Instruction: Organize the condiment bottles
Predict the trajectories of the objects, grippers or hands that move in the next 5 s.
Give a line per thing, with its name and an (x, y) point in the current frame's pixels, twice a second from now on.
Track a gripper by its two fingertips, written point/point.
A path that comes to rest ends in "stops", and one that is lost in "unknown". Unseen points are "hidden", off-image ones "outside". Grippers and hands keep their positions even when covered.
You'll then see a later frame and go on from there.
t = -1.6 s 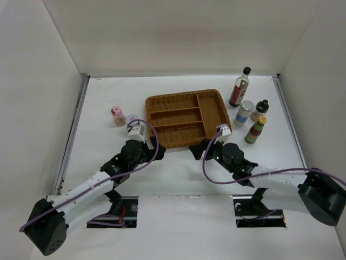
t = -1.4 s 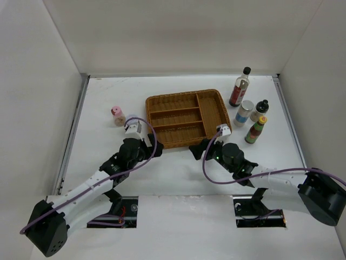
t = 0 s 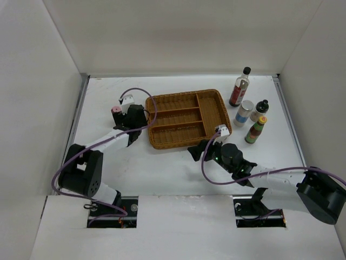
pink-capped spice jar: (118, 116) (118, 116) (118, 116) (118, 116) hidden hidden hidden hidden hidden hidden (158, 116)
robot's left gripper: (123, 124)/(139, 119) (129, 115)/(141, 113) (149, 97)/(160, 95) (150, 102)/(166, 101) (122, 100)/(140, 93) (108, 116)/(124, 108) (113, 111)/(121, 107) (146, 103)/(156, 101) (154, 111)/(163, 110) (148, 115)/(167, 113) (121, 130)/(138, 122)
robot's right gripper: (188, 148)/(200, 144) (188, 148)/(200, 145) (187, 149)/(200, 145) (187, 149)/(200, 145) (187, 148)/(200, 145) (187, 149)/(200, 145) (187, 149)/(200, 145) (187, 149)/(200, 145) (187, 147)/(200, 143) (192, 143)/(201, 141) (221, 111)/(238, 115)

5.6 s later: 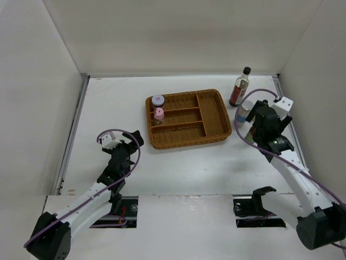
yellow-capped sauce bottle: (255, 130) (255, 129) (248, 125) (205, 122) (167, 126) (161, 130) stops
tall red-labelled bottle: (240, 88) (240, 88) (240, 88) (240, 88) (240, 88) (240, 88) (240, 88) hidden (240, 88) (240, 87) (225, 85)
robot's right gripper: (256, 113)/(275, 123) (255, 113)/(268, 120) (255, 114)/(263, 117) (196, 102)/(203, 102) (163, 111)/(170, 110) (152, 120)/(162, 117) (156, 110)/(175, 106) (230, 73)/(249, 79) (236, 69)/(254, 73) (242, 69)/(248, 70) (235, 53)/(242, 54)

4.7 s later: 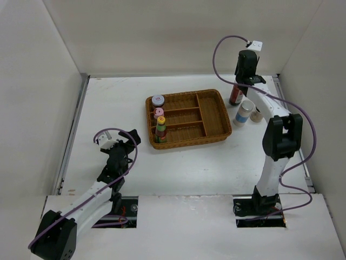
tall red-labelled bottle: (240, 86) (216, 84) (193, 82) (178, 85) (172, 90) (171, 92) stops
blue-labelled shaker: (243, 113) (243, 113) (243, 113) (243, 113) (243, 113) (243, 113) hidden hidden (243, 113) (242, 112) (202, 99)
robot's right gripper: (243, 67)/(250, 68) (215, 51)/(223, 51) (185, 61)/(192, 60) (178, 64)/(184, 64) (172, 69)/(178, 69) (168, 74)/(175, 73) (162, 78)/(176, 76) (202, 77)/(221, 78) (241, 99)/(258, 105) (241, 105)/(253, 109) (203, 90)/(216, 91)

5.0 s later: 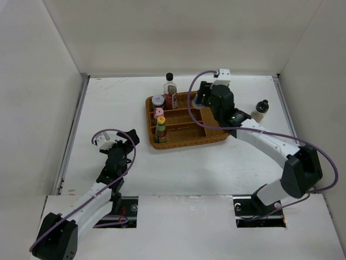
blue-labelled shaker: (200, 99) (175, 110) (173, 112) stops
short black-capped bottle: (259, 111) (259, 111) (259, 111) hidden (259, 111) (259, 110) (251, 107) (195, 118) (182, 126) (175, 131) (175, 131)
robot's right gripper: (199, 91)/(212, 91) (172, 104)/(184, 103) (165, 107)/(180, 104) (202, 92)/(219, 94) (257, 100)/(273, 110) (254, 101)/(268, 109) (248, 101)/(260, 107) (188, 112)/(201, 112) (169, 124)/(182, 122) (168, 129)/(182, 126) (178, 123)/(195, 121)

